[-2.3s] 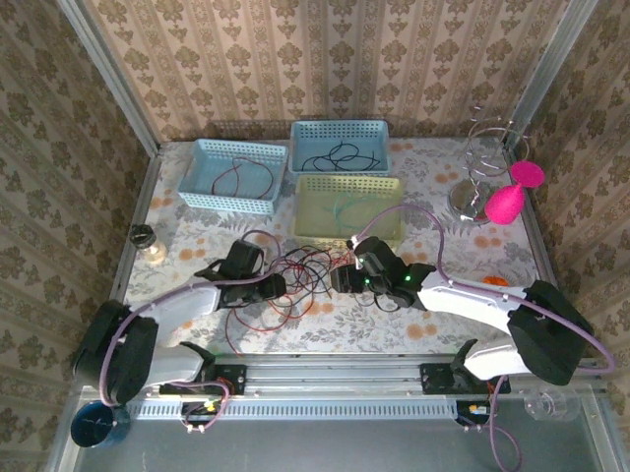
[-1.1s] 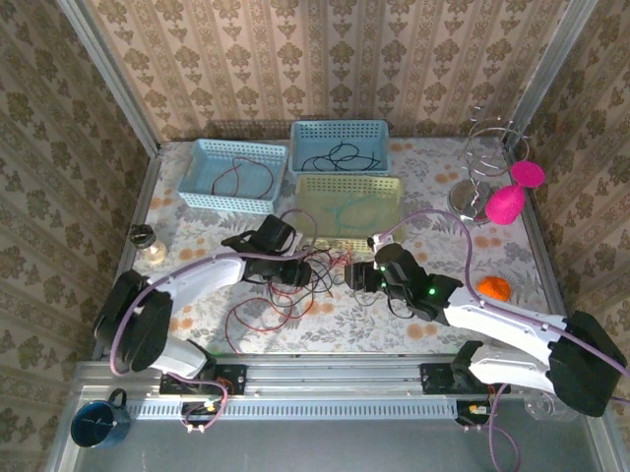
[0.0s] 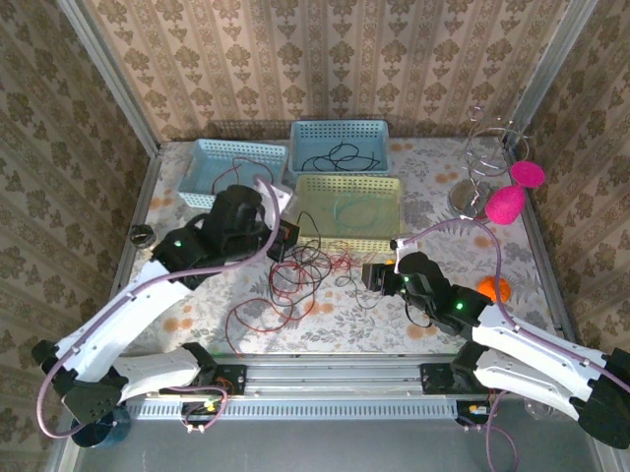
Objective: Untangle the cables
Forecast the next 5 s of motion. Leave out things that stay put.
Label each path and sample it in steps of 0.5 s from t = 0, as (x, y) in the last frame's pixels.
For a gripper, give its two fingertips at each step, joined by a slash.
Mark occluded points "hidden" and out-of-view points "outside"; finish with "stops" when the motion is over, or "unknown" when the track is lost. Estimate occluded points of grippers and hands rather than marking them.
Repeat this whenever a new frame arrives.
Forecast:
black cable: (303, 248) (302, 224) (301, 197) (305, 188) (304, 190) (297, 192) (295, 194) (308, 196) (331, 183) (335, 183) (344, 183)
red cable: (295, 278) (297, 274) (299, 269) (299, 267) (299, 267) (299, 270) (299, 272) (303, 271) (318, 273) (325, 276) (328, 277)
thin red cable: (337, 262) (336, 262) (335, 262) (335, 262) (335, 262) (335, 262) (335, 262) (339, 262) (356, 265) (364, 268) (368, 268)
red cable: (268, 315) (270, 312) (272, 309) (273, 309) (273, 309) (273, 309) (273, 309) (274, 309) (281, 311) (288, 313) (297, 314)
black cable: (298, 276) (299, 271) (300, 265) (300, 265) (300, 265) (300, 268) (300, 273) (305, 272) (323, 274) (331, 274) (336, 270)
thin black cable: (354, 287) (352, 289) (349, 292) (345, 293) (343, 294) (343, 294) (343, 294) (344, 295) (352, 301) (360, 308) (363, 309)
robot's left gripper: (298, 229)/(298, 230) (276, 154)/(277, 155) (296, 131)/(296, 131) (303, 145)/(304, 145) (294, 153)/(294, 153) (276, 155)/(277, 155) (281, 157)/(282, 158) (270, 171)/(283, 174) (259, 244)/(281, 245) (296, 265)/(321, 283) (323, 256)/(339, 268)
robot's right gripper: (367, 263)/(389, 261) (367, 263)/(388, 260) (350, 255)/(371, 244) (293, 241)/(314, 222) (270, 204)/(281, 197) (287, 211)/(289, 209) (272, 228)/(296, 205) (283, 198)/(284, 197) (339, 179)/(340, 179) stops

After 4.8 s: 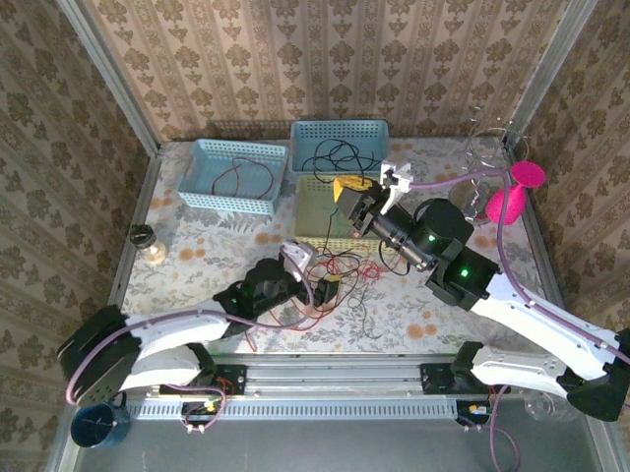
black cable: (337, 182) (352, 185) (447, 137) (394, 149) (354, 138) (342, 143) (323, 146) stops
red cable: (325, 277) (333, 277) (323, 279) (318, 278) (318, 278) (318, 278) (318, 278) (318, 278) (318, 278) (317, 278) (307, 256)
red cable: (289, 314) (305, 315) (302, 315) (299, 315) (299, 315) (299, 315) (299, 315) (299, 315) (299, 315) (299, 316) (295, 318)
black cable: (331, 274) (342, 265) (323, 269) (315, 274) (315, 274) (315, 274) (315, 274) (315, 274) (315, 274) (315, 276) (314, 284)
robot's left gripper: (311, 255)/(337, 276) (332, 256)/(333, 257) (301, 267)/(304, 269) (232, 249)/(263, 249) (209, 265)/(242, 261) (209, 262)/(241, 257) (227, 257)/(256, 252) (274, 273)/(295, 272) (313, 280)/(334, 288) (325, 287)/(326, 287) (306, 223)/(306, 224)
robot's right gripper: (339, 178)/(340, 177) (364, 174)/(365, 173) (474, 139)/(475, 139) (391, 124)/(393, 124) (352, 99)/(353, 99) (330, 102)/(340, 107) (351, 150)/(371, 156) (358, 255)/(378, 253) (359, 260)/(379, 262) (386, 250)/(406, 254) (378, 250)/(397, 253)

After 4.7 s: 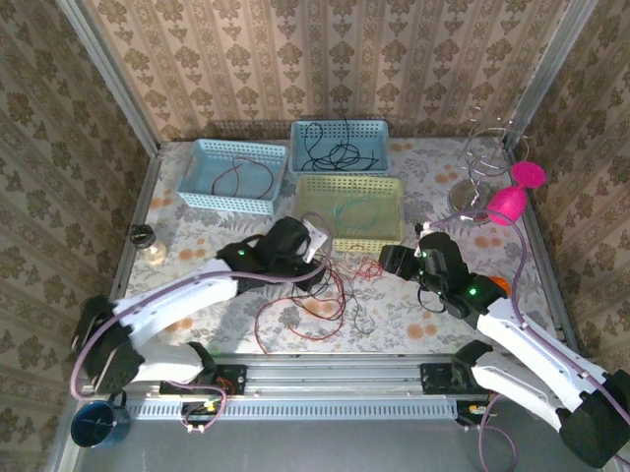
red cable: (317, 278) (300, 241) (284, 189) (280, 169) (262, 177) (239, 175) (206, 136) (196, 120) (232, 162) (236, 172) (236, 175)
thin red cable: (368, 267) (362, 268) (354, 268) (347, 267) (335, 271) (329, 276) stops
red cable: (299, 317) (292, 319) (292, 282) (285, 265) (270, 283) (268, 298) stops
black cable: (315, 277) (314, 288) (301, 264) (301, 249) (290, 273) (285, 300) (281, 312) stops
thin black cable: (356, 305) (346, 306) (322, 294) (309, 289) (297, 305) (296, 329) stops
robot's left gripper: (323, 271)/(323, 272) (288, 186)/(288, 186) (267, 92)/(268, 92) (262, 76)/(262, 77) (227, 71)/(228, 71) (165, 26)/(166, 26) outside outside (204, 104)/(205, 104) (216, 155)/(226, 148) (228, 158)/(243, 151)
robot's right gripper: (385, 250)/(405, 254) (377, 249)/(396, 253) (345, 253)/(366, 249) (296, 236)/(317, 222) (313, 283)/(314, 283) (351, 298)/(352, 297) (357, 292)/(358, 292) (358, 286)/(359, 285) (366, 288)/(367, 288) (374, 287)/(375, 287) (372, 282)/(378, 280)

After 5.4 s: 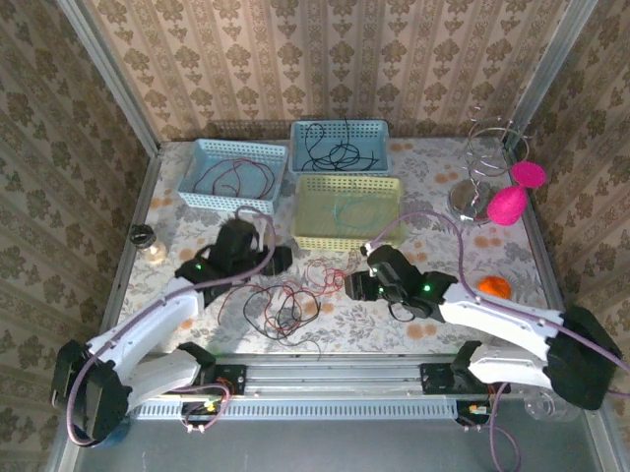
thin red cable: (330, 274) (328, 274) (337, 269) (346, 256) (365, 253) (366, 283) (362, 281) (361, 284) (365, 280) (372, 252) (379, 241)
red cable: (268, 301) (271, 303) (273, 306) (276, 305) (298, 300) (300, 298) (300, 298) (300, 298) (302, 298) (308, 297) (310, 296)
black cable: (281, 312) (281, 312) (282, 314) (285, 314) (292, 314) (292, 314) (292, 314) (292, 314) (293, 313) (296, 311) (297, 310)
robot's left gripper: (271, 252)/(288, 253) (279, 298)/(293, 300) (283, 308)/(283, 308) (287, 304)/(287, 304) (309, 288)/(309, 288) (306, 281)/(307, 281) (301, 276)/(302, 276) (299, 280)/(300, 280) (296, 278)/(297, 278) (299, 238)/(318, 247) (337, 245)/(353, 265)
robot's right gripper: (350, 280)/(367, 275) (332, 278)/(345, 275) (347, 262)/(348, 262) (361, 243)/(362, 243) (383, 239)/(385, 239) (394, 279)/(412, 276) (382, 280)/(401, 277) (358, 276)/(372, 272) (360, 241)/(361, 241) (374, 202)/(375, 201) (373, 202)/(374, 201)

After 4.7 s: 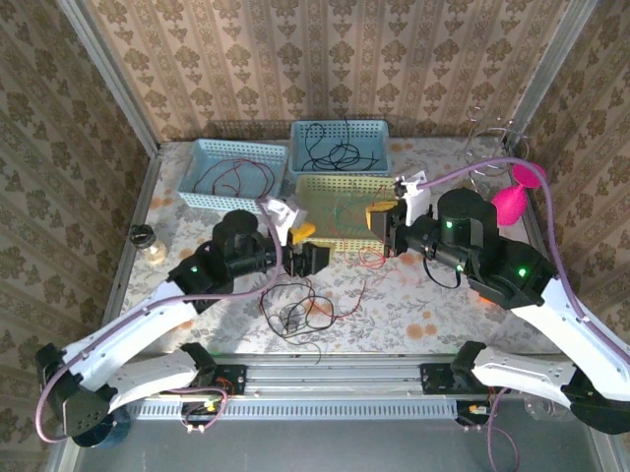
thin red cable: (374, 241) (383, 241) (381, 243) (375, 242) (375, 241) (371, 238) (362, 231) (341, 204) (327, 195) (306, 172) (251, 103)
robot's left gripper: (315, 229)/(333, 247) (343, 236)/(356, 251) (357, 231)/(366, 244) (344, 229)/(350, 237) (343, 239)/(348, 246) (350, 240)/(354, 250) (332, 236)/(332, 236) (258, 187)/(258, 187) (237, 173)/(238, 174) (230, 127)/(231, 127) (217, 51)/(218, 51)
robot's right gripper: (370, 207)/(371, 206) (373, 203)/(373, 203) (376, 206)/(377, 205) (375, 205)/(376, 205) (377, 201)/(378, 201) (370, 197)/(371, 197) (394, 194)/(395, 194) (457, 188)/(458, 188) (442, 186)/(443, 186) (420, 179)/(421, 179) (393, 202)/(413, 200)

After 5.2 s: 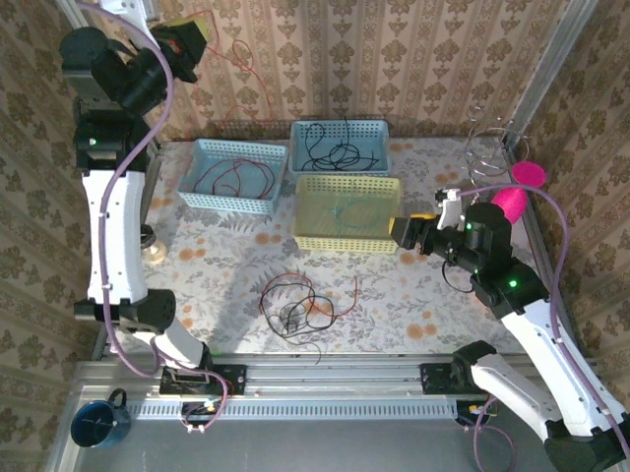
thin red cable: (236, 84) (218, 74) (233, 147) (234, 177) stops
red cable: (309, 296) (309, 296) (309, 296) (309, 296) (309, 296) (309, 296) (309, 296) (303, 289) (297, 263) (315, 233) (333, 203)
black cable: (297, 310) (297, 310) (297, 310) (297, 310) (297, 310) (297, 310) (297, 310) (298, 308) (314, 290) (321, 287) (328, 283)
thin black cable: (297, 331) (297, 331) (297, 331) (297, 331) (297, 331) (297, 331) (297, 331) (298, 324) (299, 304) (301, 299) (303, 294)
robot's left gripper: (200, 21)/(201, 21) (183, 21)/(184, 21) (207, 102)/(207, 102) (210, 152)/(225, 144) (200, 149)/(220, 142) (253, 287)/(271, 284) (247, 296)/(263, 292) (244, 292)/(260, 287) (249, 285)/(265, 281) (262, 274)/(281, 271) (250, 250)/(275, 248)
robot's right gripper: (393, 217)/(413, 216) (391, 235)/(410, 235) (393, 242)/(411, 243) (389, 245)/(408, 246) (369, 266)/(385, 263) (324, 298)/(340, 287) (301, 312)/(315, 299) (301, 303)/(302, 302) (308, 269)/(308, 268) (331, 247)/(332, 246) (355, 224)/(355, 224)

